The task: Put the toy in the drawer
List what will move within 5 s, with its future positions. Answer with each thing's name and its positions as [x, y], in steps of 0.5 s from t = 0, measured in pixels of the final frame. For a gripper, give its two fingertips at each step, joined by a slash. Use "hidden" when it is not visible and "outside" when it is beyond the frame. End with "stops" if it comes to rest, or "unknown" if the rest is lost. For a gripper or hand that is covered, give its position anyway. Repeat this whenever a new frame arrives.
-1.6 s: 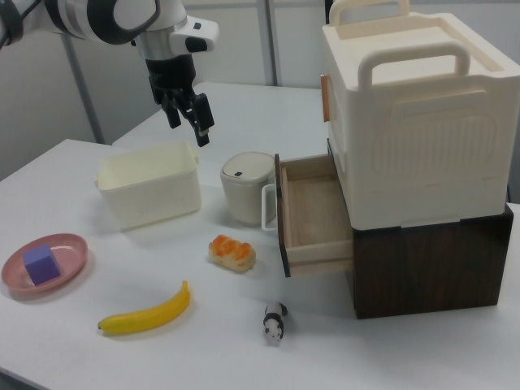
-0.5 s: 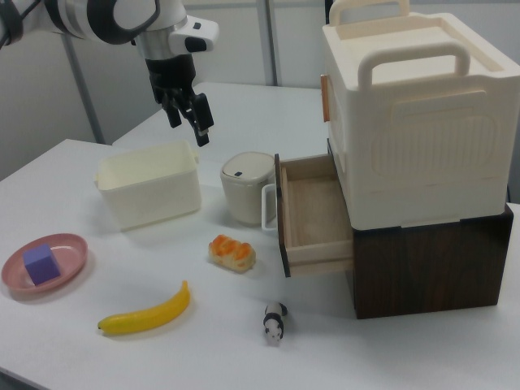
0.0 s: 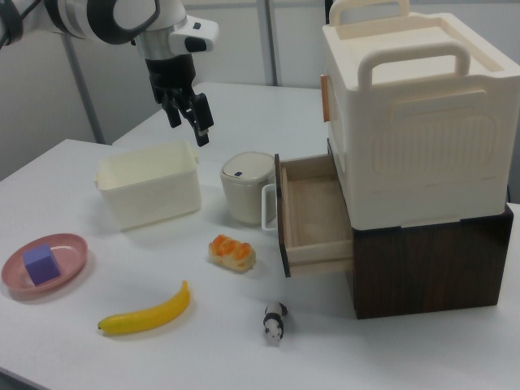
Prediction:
gripper: [203, 144]/[178, 127] [203, 144]/[178, 127] [204, 144]/[179, 127] [212, 145]/[187, 131] [219, 162]/[192, 153] [228, 188]/[198, 184] [239, 221]/[206, 222] [245, 239]/[210, 244] [256, 259]/[219, 267] [264, 271]/[227, 283] [277, 285]/[239, 299]

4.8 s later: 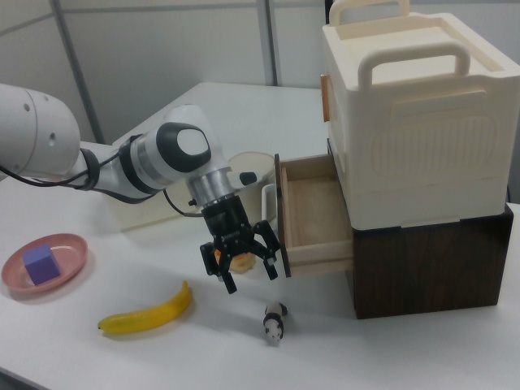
gripper: [274, 279]/[236, 292] [278, 293]/[240, 307] [278, 302]/[240, 316] [273, 302]/[235, 317] [279, 302]/[241, 316] [285, 302]/[251, 317] [284, 307]/[261, 317] [282, 310]/[269, 317] [282, 310]/[270, 316] [282, 310]/[270, 316] [281, 303]/[269, 309]

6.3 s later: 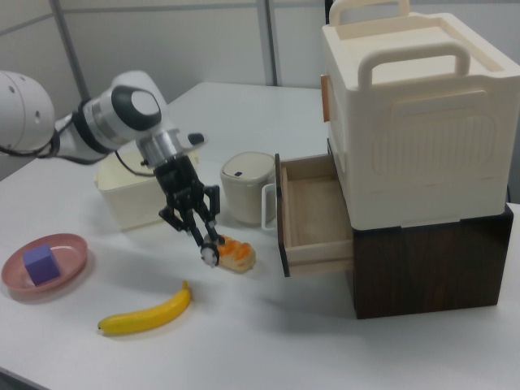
black and white panda toy: [211, 249] [223, 229] [235, 209] [248, 189] [272, 183] [293, 183] [305, 196] [313, 207] [322, 219] [325, 223] [325, 223]
gripper: [216, 240]/[204, 246] [215, 204]/[203, 208] [238, 188]/[225, 191] [254, 180]/[241, 181] [275, 173]/[262, 173] [303, 175]/[290, 174] [309, 190]/[297, 189] [327, 205]/[315, 204] [336, 204]/[304, 202] [335, 202]/[297, 199] [303, 178]/[265, 174]

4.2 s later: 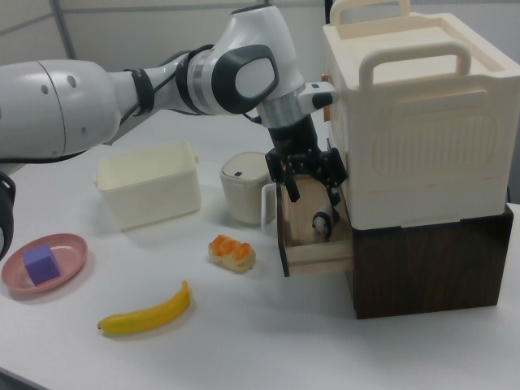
gripper: [336, 203]/[299, 200] [333, 196]/[295, 194] [275, 169]/[238, 162] [224, 143]/[189, 132] [196, 148]/[162, 139] [196, 148]/[162, 139] [196, 142]/[167, 130] [197, 142]/[168, 130] [195, 144]/[168, 131] [190, 143]/[165, 129] [190, 143]/[165, 129]

